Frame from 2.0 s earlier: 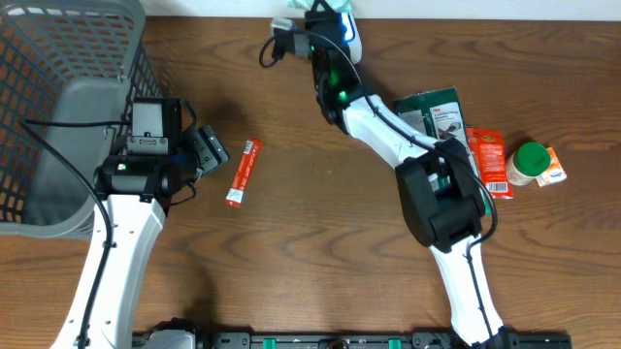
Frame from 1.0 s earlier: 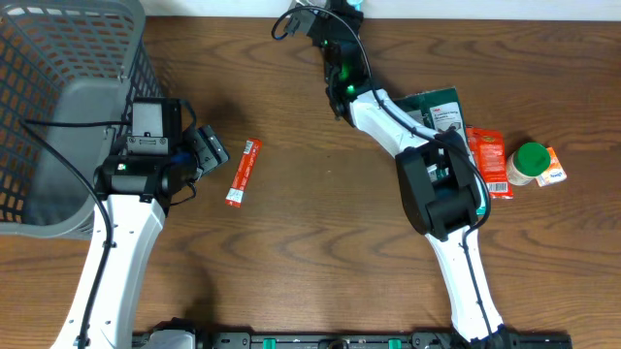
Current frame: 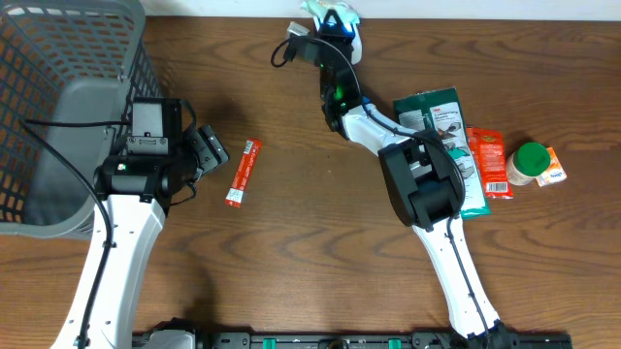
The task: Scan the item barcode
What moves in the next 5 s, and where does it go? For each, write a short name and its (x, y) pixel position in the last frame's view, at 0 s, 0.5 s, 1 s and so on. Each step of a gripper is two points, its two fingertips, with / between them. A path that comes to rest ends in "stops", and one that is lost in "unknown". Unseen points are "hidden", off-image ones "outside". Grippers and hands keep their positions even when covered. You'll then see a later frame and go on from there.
mint green packet: (330, 10) hidden hidden (436, 142) (476, 155) (482, 159) stops
red stick sachet: (244, 173) (244, 173) (244, 173) (244, 173) (244, 173) (244, 173) (244, 173) (244, 173) (244, 173) (245, 173) (258, 170)
left gripper: (222, 163)/(227, 158) (222, 163)/(227, 158) (222, 163)/(227, 158) (222, 163)/(227, 158) (222, 163)/(227, 158) (222, 163)/(227, 158) (222, 163)/(227, 158) (224, 167)/(230, 163) (226, 172)/(233, 168) (233, 183)/(242, 178) (253, 192)/(272, 182)
right gripper: (329, 10)/(335, 10) outside outside (425, 135)/(435, 132) (465, 143)/(478, 142) (461, 139)/(494, 138) (382, 143)/(393, 136) (360, 148)/(365, 141) (357, 154)/(362, 148) stops

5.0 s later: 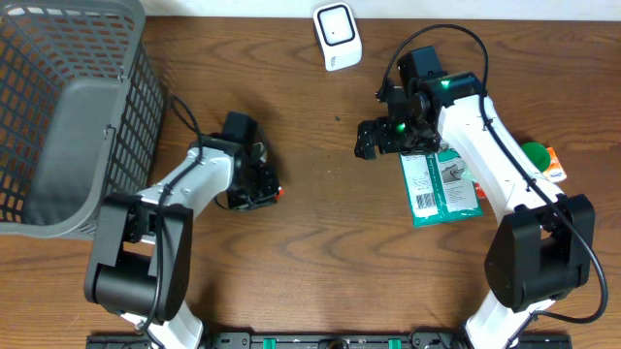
red stick sachet: (258, 170) (258, 170) (258, 170) (258, 170) (257, 170) (254, 170) (259, 165) (275, 159) (284, 157) stops
left gripper: (253, 192)/(272, 182) (248, 176)/(267, 166) (248, 175)/(266, 166) (245, 168)/(264, 159) (245, 162)/(259, 156) (248, 161)/(256, 157) (253, 155)/(260, 151) (267, 145)/(273, 142) (275, 142)/(281, 139) stops
right gripper: (356, 156)/(361, 150) (356, 156)/(361, 150) (356, 156)/(361, 150) (356, 156)/(361, 150) (355, 156)/(360, 150) (350, 158)/(354, 152) (332, 163)/(336, 158) (306, 171)/(309, 169) (289, 175)/(294, 175) (281, 178)/(289, 177) (278, 177)/(286, 176)

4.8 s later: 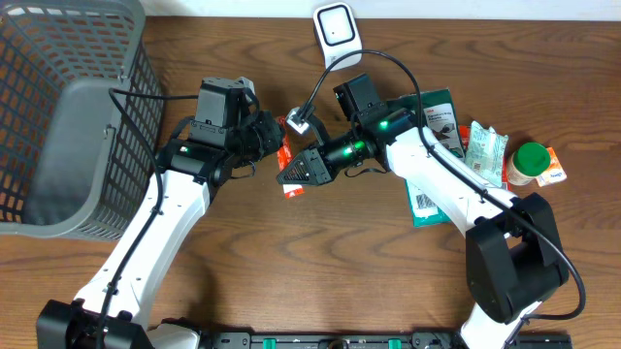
red stick sachet: (286, 157) (285, 157) (284, 156) (298, 150) (336, 150) (365, 170) (394, 190) (400, 195) (374, 184) (360, 181) (359, 180)
left gripper: (276, 142)/(281, 139) (276, 142)/(281, 139) (276, 142)/(281, 137) (264, 133)/(269, 123) (240, 136)/(244, 127) (232, 149)/(237, 142) (225, 162)/(230, 156) stops
right gripper: (277, 179)/(286, 177) (281, 174)/(286, 174) (285, 171)/(288, 172) (298, 167)/(303, 167) (337, 166)/(343, 162) (365, 179)/(369, 174) (392, 193)/(395, 187) (392, 200)/(398, 188) (369, 190)/(377, 180) (355, 187)/(365, 176) (357, 188)/(366, 178)

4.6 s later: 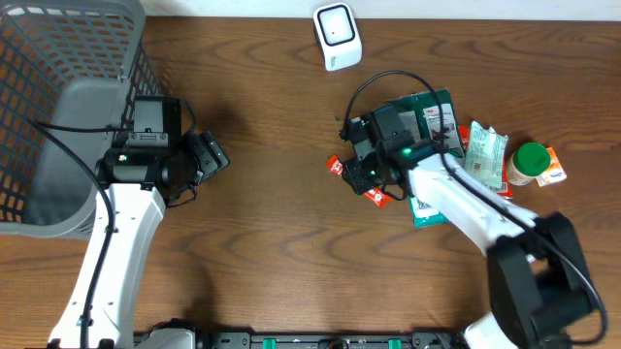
red stick sachet: (358, 180) (359, 180) (360, 180) (359, 178) (358, 175) (359, 139) (357, 65) (343, 37) (339, 38) (344, 40) (357, 34)
right gripper: (353, 187)/(363, 175) (358, 188)/(366, 178) (363, 190)/(370, 181) (363, 188)/(370, 180) (362, 186)/(368, 179) (364, 152)/(370, 147) (359, 79)/(366, 76) (343, 52)/(351, 49) (339, 52)/(346, 49) (343, 54)/(351, 51) (356, 47)/(364, 45)

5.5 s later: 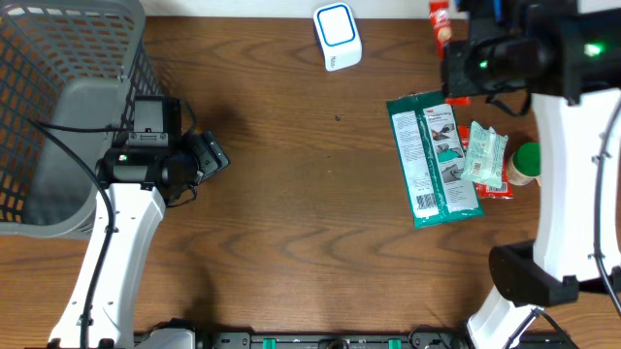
red stick sachet: (449, 52) (416, 137) (420, 151) (422, 157) stops
right gripper: (449, 73)/(458, 70) (414, 143)/(422, 141) (415, 153)/(424, 149) (414, 156)/(426, 151) (411, 154)/(428, 149) (409, 153)/(430, 148) (461, 166)/(511, 156) (501, 187)/(572, 182) (496, 195)/(566, 201) (475, 187)/(540, 191) (453, 194)/(511, 198)

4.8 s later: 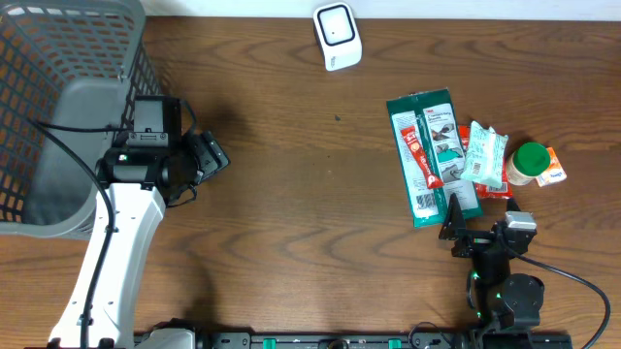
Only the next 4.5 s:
left gripper: (224, 165)/(229, 159) (224, 165)/(229, 159) (215, 163)/(222, 157) (167, 172)/(189, 165) (119, 238)/(164, 225) (104, 225)/(151, 222) (127, 212)/(171, 208) (160, 200)/(198, 192) (164, 197)/(209, 193) (163, 197)/(211, 195)

